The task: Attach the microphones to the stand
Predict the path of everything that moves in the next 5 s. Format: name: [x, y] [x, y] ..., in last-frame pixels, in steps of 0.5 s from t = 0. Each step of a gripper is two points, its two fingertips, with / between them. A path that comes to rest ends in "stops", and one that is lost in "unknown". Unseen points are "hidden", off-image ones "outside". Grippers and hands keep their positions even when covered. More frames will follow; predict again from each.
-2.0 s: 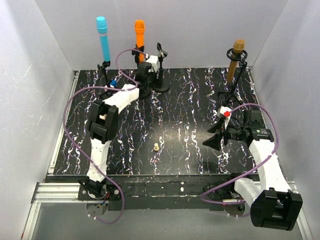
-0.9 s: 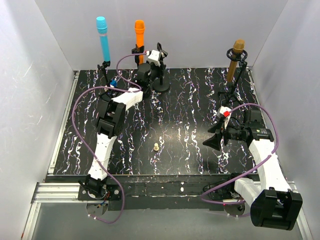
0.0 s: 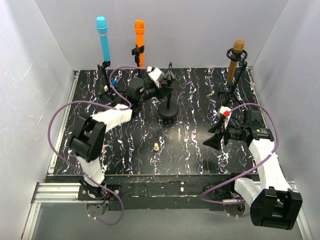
black round-base microphone stand: [169, 95] [176, 116] [176, 122] [177, 122] [177, 122] [177, 122] [177, 122] [178, 121] [178, 119] stops
robot's left gripper: [172, 87]/[173, 88] [182, 109]/[183, 111] [184, 115]/[185, 117] [173, 108]/[181, 122] [161, 92]/[177, 101] [169, 98]/[189, 102] [175, 99]/[186, 103] [181, 98]/[184, 100] [183, 93]/[185, 95] [188, 95]/[192, 102] [176, 83]/[191, 96]

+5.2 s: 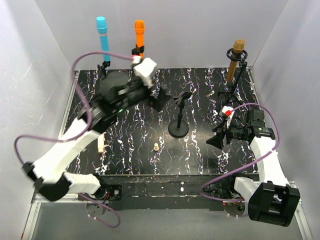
pale pink microphone: [101, 132] [101, 132] [101, 132] [101, 132] [102, 131] [103, 131] [112, 122] [144, 99] [184, 88] [206, 87] [209, 89]
robot's left gripper: [154, 81]/[172, 95] [119, 106]/[140, 113] [101, 113]/[121, 113] [93, 128]/[111, 125] [98, 133]/[112, 129] [100, 131]/[106, 130] [108, 122]/[113, 120] [141, 99]/[145, 99] [199, 84]/[203, 87] [207, 84]/[213, 87] [210, 83]/[216, 86]
robot's right gripper: [206, 141]/[212, 130] [210, 139]/[216, 129] [210, 139]/[217, 128] [210, 139]/[217, 128] [210, 139]/[217, 128] [210, 139]/[217, 128] [210, 139]/[216, 128] [213, 130]/[218, 118] [204, 127]/[204, 112] [201, 111]/[206, 103] [198, 108]/[200, 105]

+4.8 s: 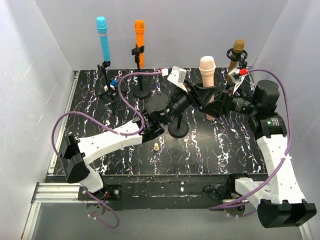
pale pink microphone: [209, 87] [210, 92] [210, 103] [210, 107] [210, 109] [210, 109] [210, 109] [210, 106] [209, 92] [205, 85] [195, 86]
robot's left gripper: [210, 84]/[216, 87] [190, 85]/[207, 93] [161, 97]/[171, 112] [169, 97]/[178, 112] [176, 96]/[185, 112] [177, 94]/[186, 108] [176, 93]/[186, 107] [176, 94]/[186, 108] [177, 94]/[186, 107] [180, 98]/[183, 102] [180, 98]/[183, 104]
robot's right gripper: [199, 108]/[202, 103] [202, 113]/[203, 109] [204, 122]/[205, 117] [202, 127]/[203, 122] [202, 126]/[203, 121] [203, 126]/[203, 121] [202, 127]/[203, 121] [203, 124]/[204, 119] [205, 109]/[206, 104] [202, 103]/[203, 98] [192, 102]/[193, 96]

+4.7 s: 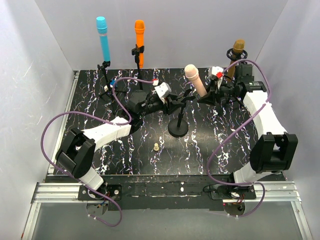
pale pink microphone: [198, 83] [192, 88] [189, 90] [189, 90] [186, 93] [186, 95] [185, 96] [188, 97] [190, 98] stops
robot's left gripper: [180, 98]/[183, 103] [178, 98]/[182, 104] [179, 99]/[182, 105] [177, 97]/[182, 107] [177, 101]/[179, 104] [177, 100]/[179, 105] [173, 96]/[181, 109] [171, 94]/[180, 108] [167, 94]/[176, 109] [156, 106]/[165, 122] [143, 117]/[154, 133]
robot's right gripper: [197, 100]/[198, 95] [189, 103]/[189, 97] [187, 106]/[187, 100] [185, 107]/[185, 101] [185, 109]/[184, 103] [185, 113]/[184, 108] [185, 114]/[185, 108] [189, 113]/[190, 107] [191, 114]/[192, 103] [192, 115]/[193, 102] [189, 107]/[189, 93]

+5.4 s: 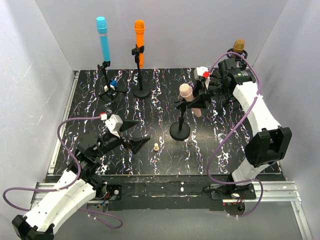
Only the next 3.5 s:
black round-base microphone stand: [181, 121] [184, 105] [186, 94] [186, 88] stops
pale pink microphone: [190, 100] [192, 84] [196, 74] [198, 69] stops
robot's left gripper: [138, 121]/[150, 136] [134, 125]/[147, 139] [133, 126]/[146, 139] [132, 126]/[145, 138] [121, 121]/[137, 129] [106, 103]/[126, 107] [95, 106]/[116, 111] unknown
robot's right gripper: [186, 107]/[186, 98] [186, 96]/[187, 89] [188, 71]/[192, 65] [189, 70]/[199, 62] [211, 72]/[224, 62] [233, 98]/[250, 96] [239, 108]/[258, 110] unknown

